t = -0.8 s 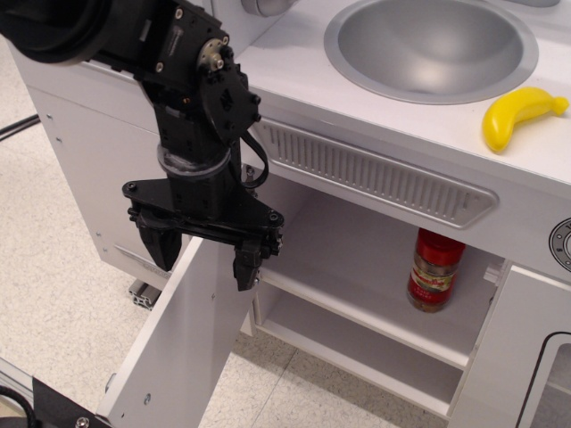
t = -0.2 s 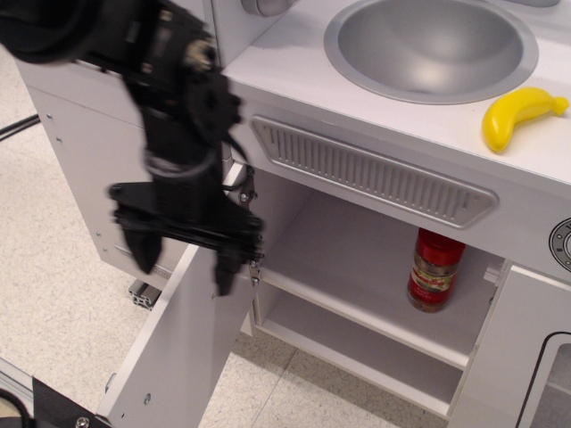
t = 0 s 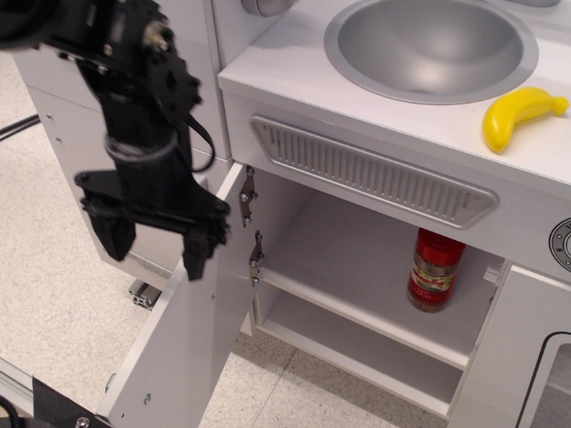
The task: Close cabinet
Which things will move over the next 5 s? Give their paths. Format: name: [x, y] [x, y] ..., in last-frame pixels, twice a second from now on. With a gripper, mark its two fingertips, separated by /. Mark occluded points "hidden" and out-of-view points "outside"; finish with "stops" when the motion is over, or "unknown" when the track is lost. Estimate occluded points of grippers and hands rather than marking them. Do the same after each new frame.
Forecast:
white cabinet door with gray handle: [186, 339] [186, 339] [186, 339] [198, 342] [245, 342] [298, 336] [344, 309] [348, 305] [349, 304] [351, 301] [356, 290]
black two-finger gripper: [118, 260]/[194, 280] [107, 264]/[176, 278] [134, 289]/[202, 300] [161, 313]/[238, 325] [218, 323]/[298, 330] [281, 325]/[361, 325] [338, 303]/[416, 301] [311, 302]/[392, 307] [261, 313]/[338, 326] [269, 313]/[343, 329] [316, 304]/[389, 314]

